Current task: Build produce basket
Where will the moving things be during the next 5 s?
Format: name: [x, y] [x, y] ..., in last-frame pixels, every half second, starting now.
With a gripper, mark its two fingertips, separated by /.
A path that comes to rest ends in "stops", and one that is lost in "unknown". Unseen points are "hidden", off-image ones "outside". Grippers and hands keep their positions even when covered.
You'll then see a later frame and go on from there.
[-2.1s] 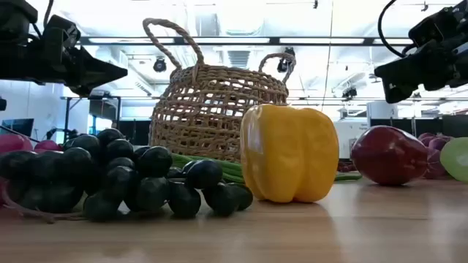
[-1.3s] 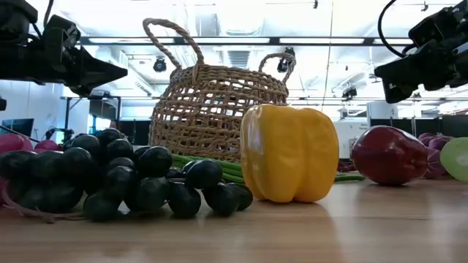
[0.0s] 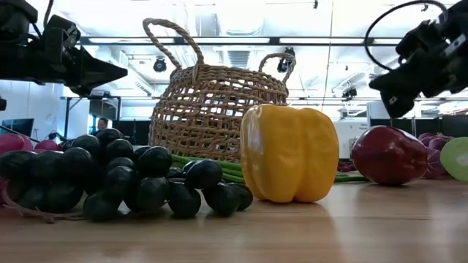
dark red apple: [389, 156] [389, 156] [389, 156] [389, 156] [399, 155] [410, 154] [302, 62] [238, 83] [215, 124] [219, 139] [231, 145]
robot's right gripper: [365, 116]/[365, 117] [337, 119]/[336, 124] [334, 128]/[348, 128] [349, 128]/[386, 130] [352, 169]/[395, 163] [370, 181]/[409, 177] [274, 71]/[298, 83] [208, 73]/[226, 78] [200, 136]/[218, 133] [203, 127]/[221, 123] [206, 88]/[224, 85]

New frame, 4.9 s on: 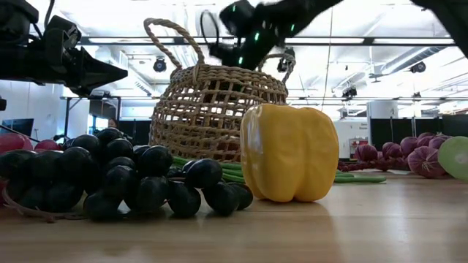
dark red apple: [229, 145] [238, 146] stops
string of purple onions: [408, 155] [408, 155] [408, 155] [408, 155] [409, 155] [384, 130] [319, 71] [255, 11] [238, 74] [223, 115] [216, 130]
robot's right gripper: [204, 99]/[222, 95] [280, 64]/[302, 63] [349, 126]/[350, 113] [332, 161]/[332, 149] [331, 176]/[331, 167] [330, 135]/[331, 135] outside outside [227, 28]/[228, 28] [211, 82]/[211, 82] [212, 112]/[214, 112]

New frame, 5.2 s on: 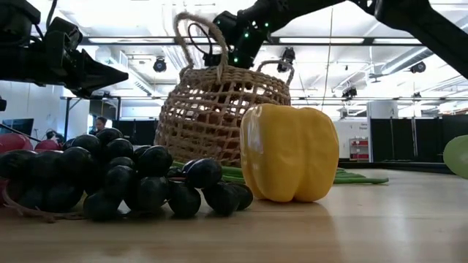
green leafy stalk vegetable: [461, 156] [461, 156] [465, 156] [466, 156] [463, 157] [454, 155] [421, 136] [326, 55] [266, 34] [261, 88] [258, 81]
robot's right gripper: [214, 106]/[219, 106] [240, 66]/[244, 66] [343, 71]/[341, 73] outside/[460, 88] outside outside outside/[465, 147] outside [282, 41]/[281, 40] [264, 89]/[263, 88] [274, 69]/[266, 58]

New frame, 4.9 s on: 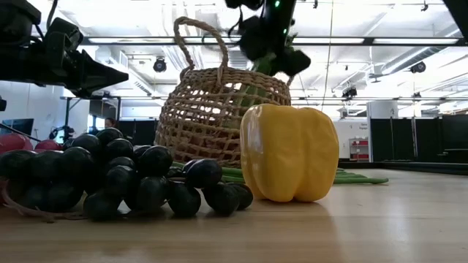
green leafy stalk vegetable: [259, 85] [256, 67] [263, 80] [266, 88] [269, 94] stops
robot's left gripper: [125, 80]/[125, 80] [125, 80]/[125, 80] [125, 80]/[125, 80] [125, 80]/[125, 80] [125, 80]/[125, 80] [125, 80]/[125, 80] [126, 80]/[126, 80] [121, 26]/[121, 26] [141, 48]/[141, 48] [105, 81]/[105, 81] [111, 122]/[111, 122]
robot's right gripper: [272, 76]/[264, 67] [272, 64]/[265, 53] [273, 78]/[266, 69] [277, 83]/[272, 76] [262, 68]/[261, 62] [247, 18]/[250, 22] [315, 49]/[314, 61] [369, 79]/[369, 87] [370, 103]/[372, 106] [369, 104]/[371, 106] [367, 97]/[369, 99]

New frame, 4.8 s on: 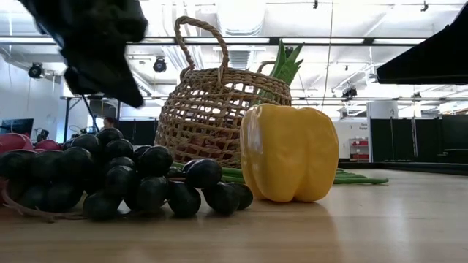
white and green cabbage: hidden hidden hidden [2, 131] [6, 138] [15, 114] [26, 65] [22, 18] [246, 11] [223, 73] [211, 94]
robot's left gripper: [144, 102]/[144, 102] [4, 104]/[4, 103] outside outside outside outside outside outside outside [241, 47]/[242, 49] [221, 76]/[224, 77]
robot's right gripper: [367, 97]/[369, 99] [366, 94]/[368, 95] [365, 92]/[368, 92] [365, 94]/[368, 94] [361, 119]/[365, 115] [361, 116]/[365, 113] [361, 116]/[365, 113] [355, 89]/[359, 86] [346, 65]/[353, 66] stops

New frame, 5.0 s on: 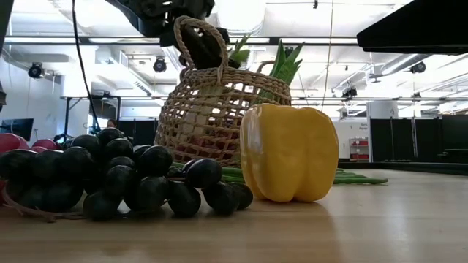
white and green cabbage: [211, 94] [224, 110] [233, 121] [233, 121] [233, 121] [233, 121] [233, 121] [233, 121] [233, 121] [232, 122] [232, 125]
red grape bunch: [14, 162] [14, 162] [14, 162] [14, 162] [13, 162] [12, 162] [35, 124] [131, 40] [205, 36] [221, 77] [222, 118]
robot's left gripper: [221, 76]/[224, 77] [214, 78]/[224, 79] [216, 17]/[225, 14] outside [62, 126]/[69, 110] [49, 152]/[51, 149] [76, 87]/[76, 87] outside outside [223, 55]/[223, 55] [227, 94]/[227, 94]
robot's right gripper: [346, 67]/[353, 69] [346, 66]/[353, 69] [346, 66]/[353, 70] [345, 64]/[353, 69] [341, 66]/[349, 70] [341, 66]/[349, 71] [341, 66]/[349, 71] [341, 66]/[349, 71] [336, 67]/[346, 71] stops

